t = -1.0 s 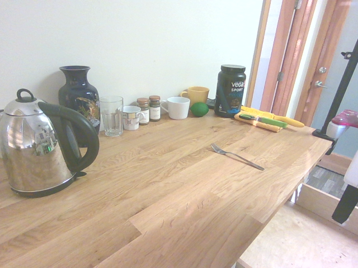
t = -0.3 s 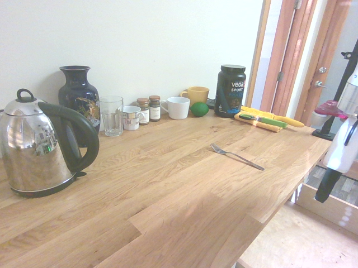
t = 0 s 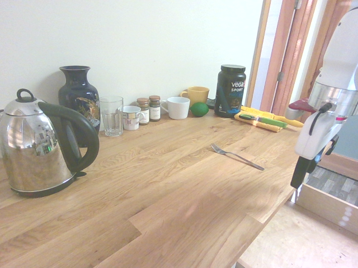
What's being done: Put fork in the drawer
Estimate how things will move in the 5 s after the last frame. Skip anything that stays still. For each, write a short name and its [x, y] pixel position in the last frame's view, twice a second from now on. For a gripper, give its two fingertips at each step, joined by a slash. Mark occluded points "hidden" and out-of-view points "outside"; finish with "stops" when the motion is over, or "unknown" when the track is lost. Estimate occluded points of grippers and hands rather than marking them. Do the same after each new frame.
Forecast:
silver fork: [236, 156] [236, 156] [236, 156] [236, 156] [236, 156] [236, 156] [236, 156] [239, 156] [244, 150] [250, 148] [258, 142]
robot gripper: [294, 188]/[309, 172] [253, 169]/[269, 157] [234, 162]/[251, 152] [223, 161]/[240, 151] [224, 160]/[238, 152] [226, 159]/[235, 155] [231, 158]/[234, 156] [234, 157]/[237, 155] [240, 152]/[243, 151] [245, 150]/[248, 149] [250, 143]/[253, 142]

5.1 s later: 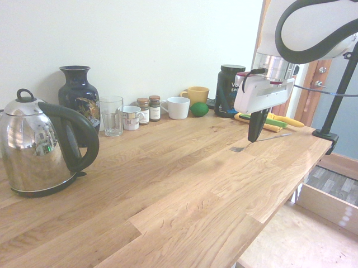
silver fork: [259, 141] [276, 149] [293, 155] [322, 179] [337, 197] [349, 210] [355, 228] [356, 249] [356, 264] [350, 266] [339, 264]
robot gripper: [251, 142]/[254, 140] [268, 147]/[271, 145] [283, 155]/[286, 153] [314, 178]/[317, 176] [329, 197]/[333, 194] [344, 210]/[347, 208] [352, 229]/[355, 227] [352, 249]/[355, 247] [353, 265]/[356, 264] [346, 266]/[349, 265] [333, 263]/[337, 261]

